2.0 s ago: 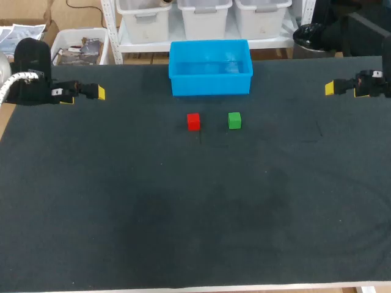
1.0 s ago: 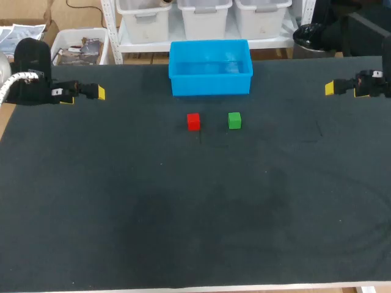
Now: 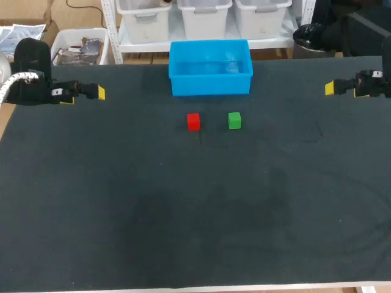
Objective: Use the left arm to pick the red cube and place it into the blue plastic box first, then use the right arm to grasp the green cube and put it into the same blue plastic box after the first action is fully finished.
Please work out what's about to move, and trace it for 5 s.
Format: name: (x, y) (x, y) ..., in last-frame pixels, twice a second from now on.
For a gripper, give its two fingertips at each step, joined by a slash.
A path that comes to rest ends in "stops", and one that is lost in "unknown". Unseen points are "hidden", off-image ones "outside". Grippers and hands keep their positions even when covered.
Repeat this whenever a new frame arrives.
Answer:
left gripper: (104, 95)/(73, 101) (107, 94)/(76, 100) (129, 83)/(95, 89) (151, 85)/(113, 88) (170, 86)/(130, 89) (184, 89)/(144, 91) (196, 90)/(157, 93) (199, 88)/(159, 92) (199, 91)/(160, 95) (203, 103)/(164, 108) (208, 106)/(171, 112)

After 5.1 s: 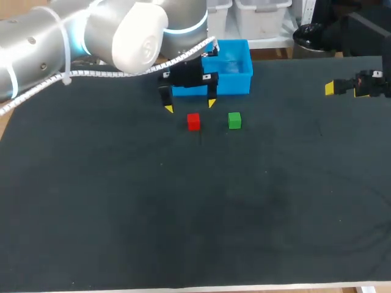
red cube: (194, 121) (194, 121) (194, 121) (193, 121) (191, 119) (192, 97) (189, 76) (189, 58) (188, 40) (188, 50) (187, 67)
left gripper: (210, 107)/(173, 112) (210, 117)/(173, 121) (206, 122)/(170, 127) (203, 124)/(176, 126) (199, 124)/(185, 125) (200, 103)/(186, 104) (197, 82)/(183, 85) (198, 63)/(184, 67) (198, 44)/(184, 49) (201, 42)/(183, 50) (206, 46)/(181, 55)

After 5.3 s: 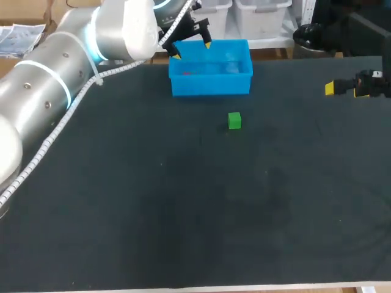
left gripper: (208, 48)/(180, 59) (218, 46)/(183, 52) (211, 53)/(176, 54) (206, 62)/(170, 63) (199, 67)/(166, 66) (185, 75)/(156, 72) (171, 95)/(145, 89) (167, 96)/(141, 92) stops
right gripper: (326, 90)/(356, 93) (326, 90)/(356, 93) (326, 90)/(356, 93) (326, 90)/(356, 93) (326, 90)/(356, 93) (326, 90)/(356, 93) (326, 90)/(356, 93) (326, 90)/(356, 93) (324, 92)/(354, 96) (308, 101)/(339, 104) (265, 91)/(300, 94)

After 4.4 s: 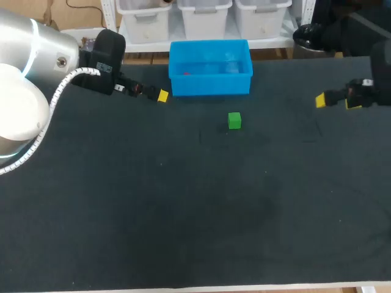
right gripper: (316, 103)/(347, 106) (273, 93)/(308, 96) (243, 90)/(281, 91) (224, 93)/(264, 91) (219, 96)/(258, 93) (219, 97)/(258, 94) (221, 105)/(260, 102) (218, 112)/(255, 111) (216, 117)/(253, 116) (215, 120)/(251, 119) (215, 122)/(250, 123)

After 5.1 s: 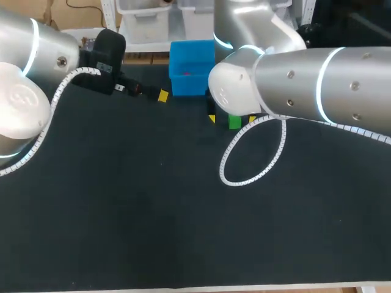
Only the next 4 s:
green cube: (235, 120) (239, 113) (243, 105) (246, 95) (244, 71) (241, 50) (238, 38) (235, 32) (233, 32)
right gripper: (214, 123)/(250, 123) (223, 117)/(251, 117) (232, 111)/(253, 111) (239, 102)/(254, 101) (236, 78)/(250, 77) (233, 57)/(247, 56) (229, 45)/(244, 45) (226, 38)/(240, 39) (223, 37)/(237, 40)

